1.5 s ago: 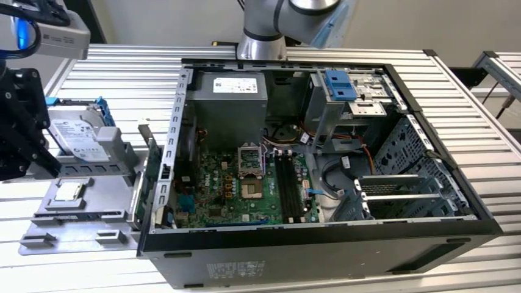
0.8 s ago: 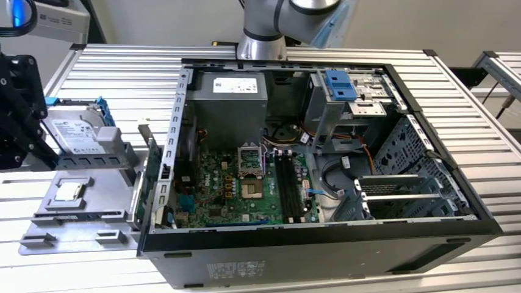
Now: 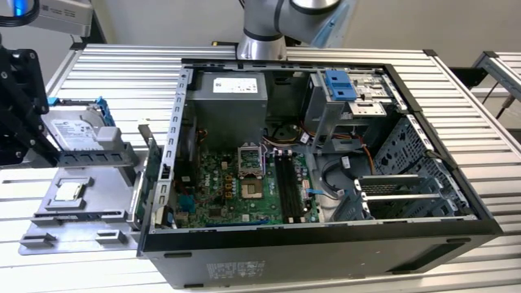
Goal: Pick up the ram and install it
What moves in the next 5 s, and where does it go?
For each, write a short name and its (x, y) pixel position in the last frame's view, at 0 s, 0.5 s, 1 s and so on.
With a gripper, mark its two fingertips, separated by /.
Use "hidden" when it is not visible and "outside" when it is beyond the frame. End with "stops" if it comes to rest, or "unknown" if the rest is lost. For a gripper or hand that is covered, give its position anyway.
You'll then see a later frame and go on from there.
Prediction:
RAM stick: (72, 159) (92, 158) (111, 157) (130, 156) (149, 155) (171, 155) (192, 154) (212, 153) (231, 152) (250, 152) (270, 151)
gripper: (47, 166)/(47, 166) (66, 165)/(66, 165) (88, 164)/(88, 164) (111, 163)/(111, 163) (134, 162)/(134, 162) (156, 161)/(156, 161) (178, 160)/(178, 160) (199, 159)/(199, 159) (220, 158)/(220, 158) (241, 157)/(241, 157) (261, 156)/(261, 156)

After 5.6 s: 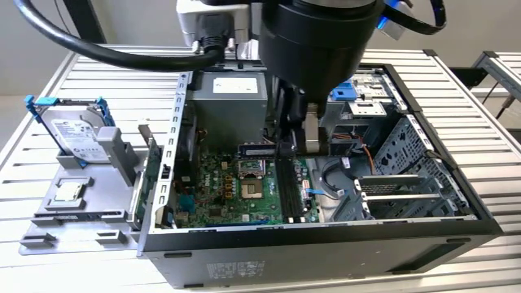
RAM stick: (296, 151) (317, 150) (332, 150) (339, 150) (339, 150) (340, 150) (342, 150) (340, 144) (338, 139) (336, 134) (335, 129)
gripper: (285, 154)/(285, 154) (304, 153)/(304, 153) (317, 153)/(317, 153) (324, 152)/(324, 152) (324, 152)/(324, 152) (326, 152)/(326, 152) (326, 152)/(326, 152) (326, 152)/(326, 152) (325, 148)/(325, 148) (323, 140)/(323, 140) (321, 131)/(321, 131)

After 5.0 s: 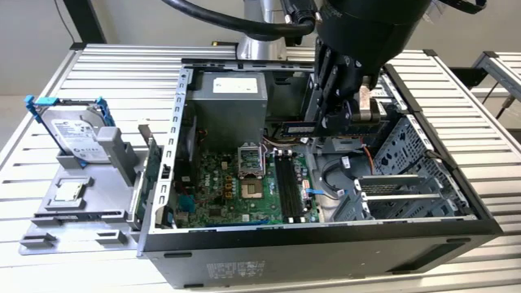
RAM stick: (335, 129) (331, 119) (328, 109) (326, 101) (324, 93) (323, 89) (323, 87) (322, 84) stops
gripper: (321, 131)/(321, 131) (318, 121)/(318, 121) (316, 111)/(316, 111) (314, 103)/(314, 103) (313, 96)/(313, 96) (311, 89)/(311, 89) (311, 84)/(311, 84) stops

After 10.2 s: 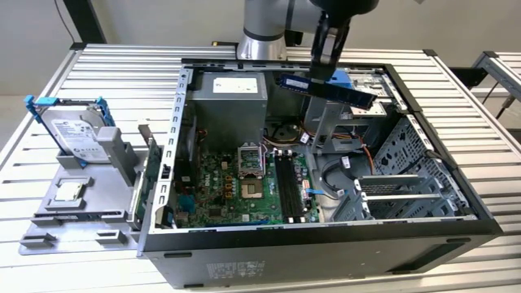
RAM stick: (326, 91) (327, 92) (328, 93) (328, 94) (329, 95) (329, 97) (329, 99) (329, 101) (329, 103) stops

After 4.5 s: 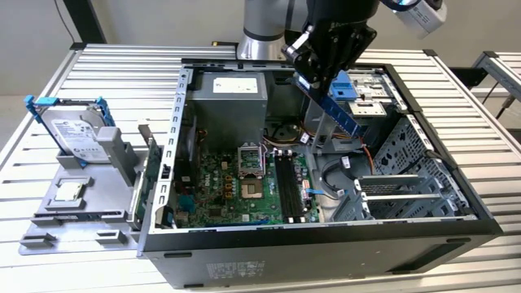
RAM stick: (328, 105) (327, 106) (326, 107) (325, 108) (324, 109) (322, 109) (321, 110) (320, 110) stops

